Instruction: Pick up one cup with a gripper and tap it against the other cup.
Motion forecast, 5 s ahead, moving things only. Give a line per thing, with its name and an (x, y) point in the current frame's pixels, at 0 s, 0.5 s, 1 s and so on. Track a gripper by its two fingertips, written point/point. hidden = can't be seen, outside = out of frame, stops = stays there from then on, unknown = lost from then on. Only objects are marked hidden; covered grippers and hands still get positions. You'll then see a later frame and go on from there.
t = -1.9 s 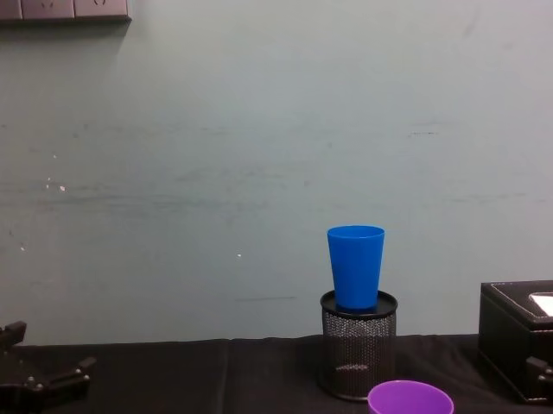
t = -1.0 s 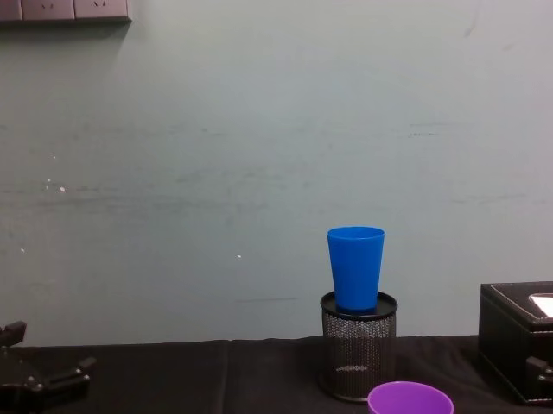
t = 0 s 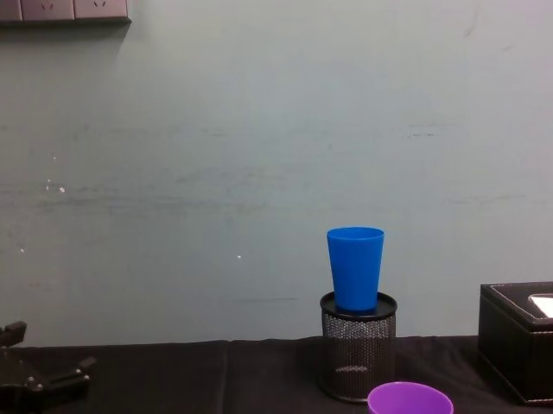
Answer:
purple plastic cup: (410, 412) (411, 412) (412, 412) (410, 411) (405, 411) (404, 391) (404, 358) (404, 324) (404, 306) stops
right gripper: outside outside (379, 412)/(444, 388) (369, 412)/(430, 384) (364, 412)/(420, 382) (361, 387)/(416, 357) (361, 343)/(417, 318) (360, 299)/(419, 278) (359, 276)/(418, 258) stops

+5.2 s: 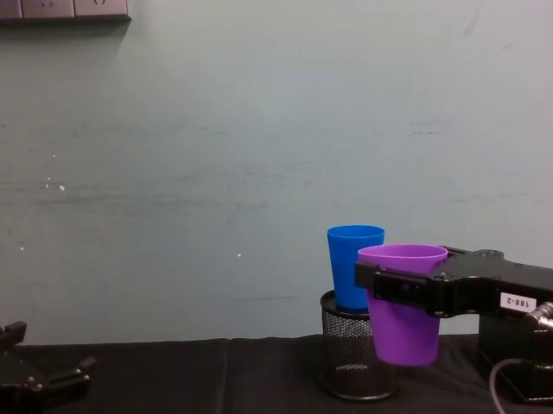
purple plastic cup: (404, 304) (404, 304) (404, 304) (404, 304) (404, 304) (396, 294) (378, 285) (373, 289) (372, 277) (372, 268) (372, 260)
right gripper: (359, 274)/(418, 256) (359, 274)/(418, 256) (359, 274)/(418, 256) (359, 274)/(418, 256) (359, 274)/(418, 256) (353, 266)/(411, 249) (340, 260)/(394, 246) (336, 265)/(388, 251) (337, 254)/(386, 241) (337, 246)/(385, 234) (338, 239)/(386, 228)

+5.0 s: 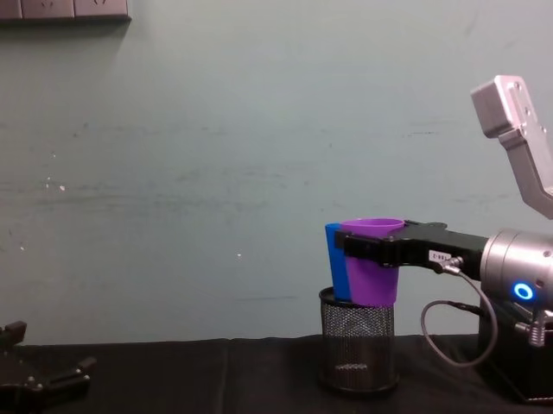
purple plastic cup: (372, 260) (371, 260) (371, 260) (371, 260) (371, 260) (371, 260) (371, 260) (371, 260) (371, 260) (375, 270) (380, 283)
right gripper: (338, 239)/(386, 228) (336, 238)/(385, 227) (335, 237)/(385, 226) (335, 237)/(385, 226) (335, 237)/(385, 226) (335, 237)/(385, 226) (335, 237)/(385, 226) (335, 237)/(385, 226) (335, 237)/(385, 226) (337, 246)/(390, 232) (339, 258)/(396, 240)

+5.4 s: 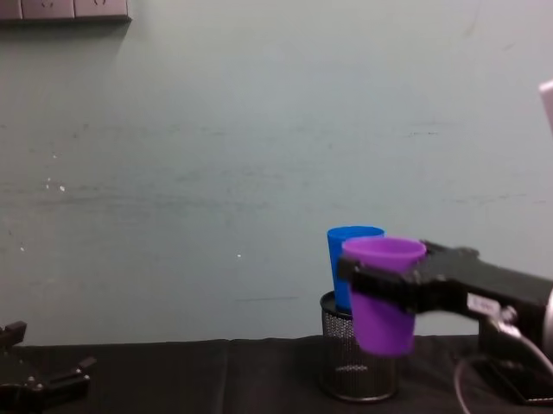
purple plastic cup: (384, 294) (406, 364) (418, 403) (415, 409) (413, 412) stops
right gripper: (341, 267)/(401, 247) (360, 348)/(421, 318) (372, 399)/(431, 368) (369, 407)/(427, 374) (364, 411)/(427, 374) (388, 402)/(446, 363) (418, 391)/(471, 350) (449, 380)/(495, 336) stops

